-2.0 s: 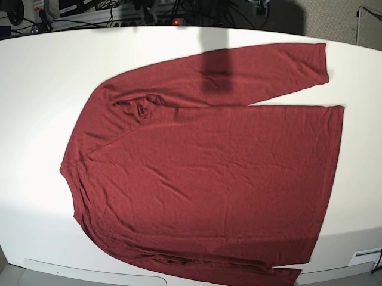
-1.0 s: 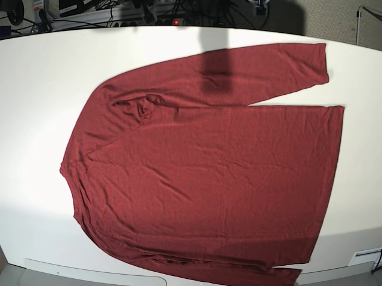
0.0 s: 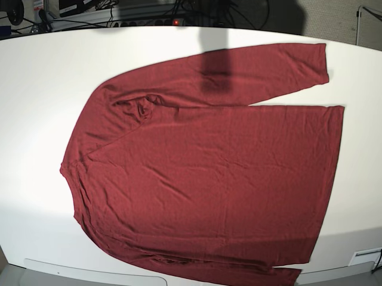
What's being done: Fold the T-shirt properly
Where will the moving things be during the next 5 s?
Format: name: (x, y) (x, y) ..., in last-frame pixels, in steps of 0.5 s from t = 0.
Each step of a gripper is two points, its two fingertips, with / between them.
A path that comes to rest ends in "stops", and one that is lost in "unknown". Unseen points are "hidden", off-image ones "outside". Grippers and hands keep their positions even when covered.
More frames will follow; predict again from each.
left gripper: outside outside outside (84, 41)/(91, 34) (84, 49)/(90, 42) (83, 49)/(89, 43) (82, 54)/(88, 48) stops
right gripper: outside outside (312, 26)/(318, 30) (291, 44)/(297, 54) (293, 38)/(298, 48) (294, 41)/(299, 50) (293, 49)/(298, 59) (297, 42)/(301, 52) stops

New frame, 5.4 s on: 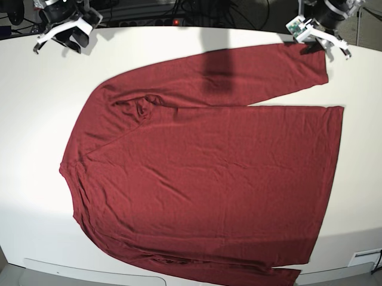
left gripper: (80, 53)/(86, 46) (81, 52)/(87, 46) (80, 52)/(86, 46) (81, 57)/(86, 51) (90, 66)/(98, 53) (102, 76)/(111, 57) (106, 87)/(116, 71) (120, 92)/(127, 77) (130, 95)/(136, 81) (124, 81)/(127, 72) (115, 71)/(116, 69)
right gripper: (296, 42)/(300, 54) (299, 44)/(304, 56) (305, 57)/(310, 67) (308, 59)/(311, 64) (308, 57)/(311, 59) (307, 52)/(310, 54) (306, 51)/(309, 52) (306, 51)/(309, 52) (306, 51)/(309, 52) (303, 50)/(306, 52) (301, 56)/(304, 58)

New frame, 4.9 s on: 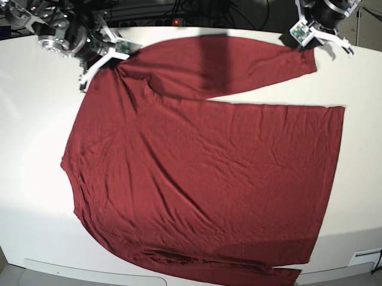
dark red long-sleeved T-shirt: (203, 163) (201, 176) (201, 182) (203, 184) stops
left gripper: (116, 66)/(118, 63) (117, 95)/(119, 93) (126, 121)/(128, 118) (134, 140)/(136, 137) (132, 155)/(138, 147) (125, 158)/(137, 146) (112, 139)/(124, 128) (105, 127)/(117, 117) (104, 127)/(116, 117) (96, 129)/(111, 116) (86, 135)/(106, 120)
right gripper: (300, 49)/(303, 51) (317, 94)/(321, 96) (321, 123)/(324, 125) (324, 139)/(327, 140) (326, 143)/(337, 147) (326, 139)/(346, 146) (322, 120)/(343, 125) (319, 115)/(339, 122) (318, 121)/(335, 128) (317, 119)/(327, 123) (316, 115)/(319, 117)

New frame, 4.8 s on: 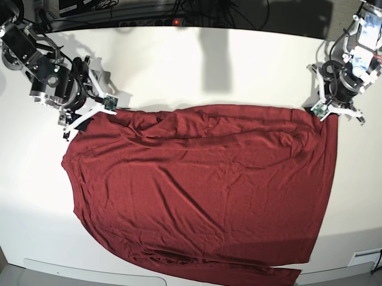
dark red long-sleeved T-shirt: (202, 186) (201, 186) (200, 185) (197, 181) (200, 189) (203, 196) (206, 203) stops
left gripper: (85, 131)/(105, 116) (88, 141)/(108, 125) (105, 126)/(108, 123) (96, 119)/(98, 117) (88, 154)/(90, 152) (92, 168)/(94, 165) (89, 181)/(91, 179) (92, 191)/(93, 188) (96, 192)/(98, 190) (86, 198)/(93, 193) (79, 201)/(89, 191)
right gripper: (317, 116)/(321, 117) (314, 114)/(318, 116) (311, 110)/(314, 112) (307, 103)/(311, 104) (326, 133)/(329, 135) (336, 154)/(339, 156) (343, 167)/(346, 168) (339, 165)/(342, 166) (337, 161)/(340, 162) (335, 158)/(342, 161) (329, 156)/(339, 160)

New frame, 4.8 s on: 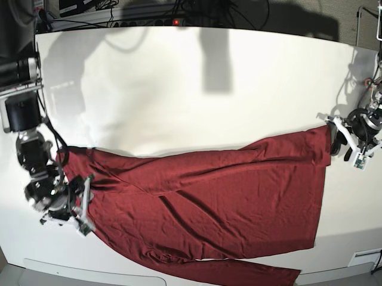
dark red long-sleeved T-shirt: (206, 204) (206, 204) (206, 204) (198, 191) (208, 173) (211, 149) (207, 127) (204, 125) (201, 123) stops
left gripper: (78, 205)/(91, 196) (79, 194)/(87, 185) (86, 164)/(90, 160) (71, 139)/(74, 136) (79, 119)/(83, 117) (83, 82)/(88, 80) (76, 57)/(82, 55) (75, 54)/(81, 52) (66, 67)/(80, 63) (68, 110)/(81, 102) (67, 108)/(79, 100)
right gripper: (332, 154)/(346, 160) (323, 159)/(328, 160) (323, 149)/(328, 149) (325, 137)/(329, 137) (346, 109)/(350, 109) (357, 85)/(361, 85) (355, 62)/(359, 62) (347, 61)/(352, 61) (370, 88)/(377, 85) (372, 132)/(381, 132) (355, 172)/(364, 170)

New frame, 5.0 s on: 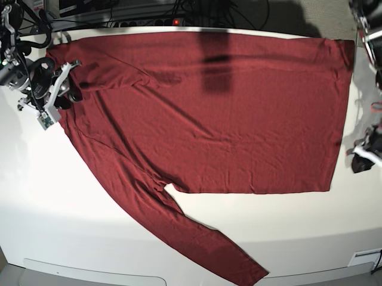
left gripper: (67, 108)/(79, 100) (65, 102)/(77, 94) (67, 100)/(77, 93) (67, 99)/(76, 92) (67, 99)/(76, 92) (69, 105)/(80, 98) (87, 152)/(98, 145) (111, 204)/(118, 198) (95, 195)/(101, 187) (104, 189)/(107, 186) (107, 192)/(110, 189)
right gripper: (355, 172)/(364, 170) (338, 176)/(346, 176) (324, 182)/(333, 183) (323, 182)/(333, 182) (328, 180)/(337, 179) (323, 181)/(328, 181) (326, 181)/(330, 180) (327, 181)/(331, 180) (327, 181)/(331, 180) (327, 181)/(331, 180) (324, 183)/(328, 183)

